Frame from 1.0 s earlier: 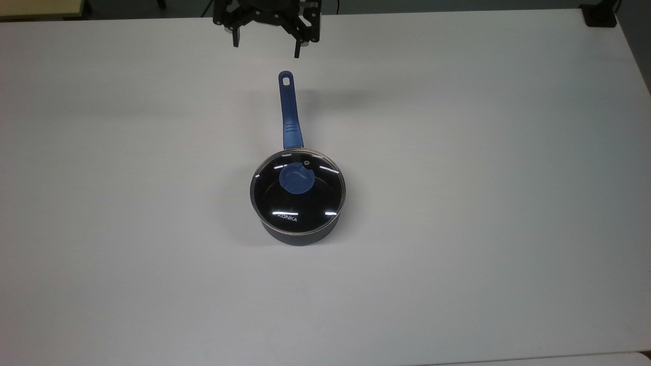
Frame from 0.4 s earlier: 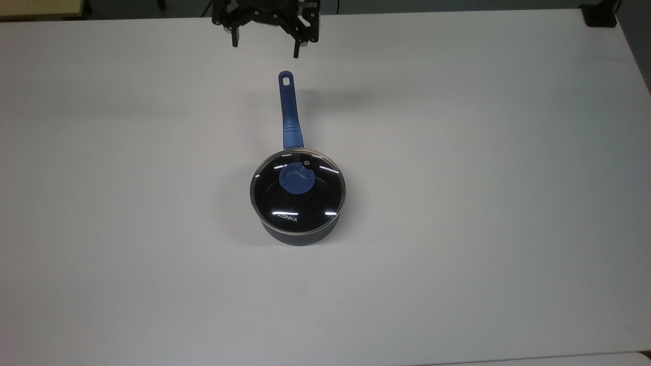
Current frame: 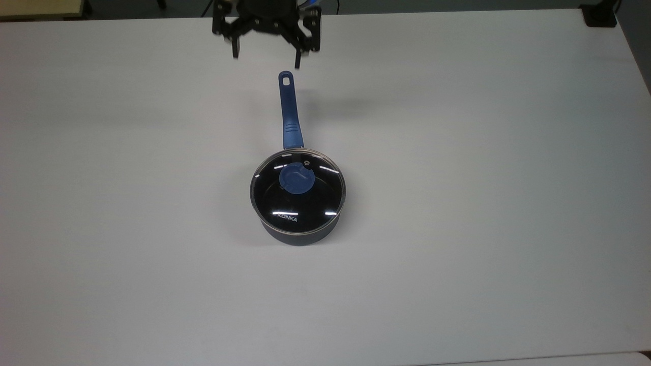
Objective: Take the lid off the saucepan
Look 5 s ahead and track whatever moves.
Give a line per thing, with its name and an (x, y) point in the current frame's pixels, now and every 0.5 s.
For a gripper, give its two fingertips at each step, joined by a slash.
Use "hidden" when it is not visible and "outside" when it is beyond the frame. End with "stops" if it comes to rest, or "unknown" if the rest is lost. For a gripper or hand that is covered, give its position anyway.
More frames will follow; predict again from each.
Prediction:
glass lid with blue knob: (298, 190) (298, 190) (298, 190) (298, 190) (298, 190) (299, 192) (258, 180) (184, 142) (215, 118) (233, 131) (234, 132)
gripper: (238, 56)/(294, 66) (254, 117)/(308, 121) (268, 162)/(316, 177) (280, 166)/(323, 185) (281, 173)/(322, 192) (283, 179)/(313, 194) (252, 171)/(284, 183) (164, 130)/(196, 140) (201, 108)/(231, 115) (217, 122)/(246, 128) (203, 114)/(245, 124)

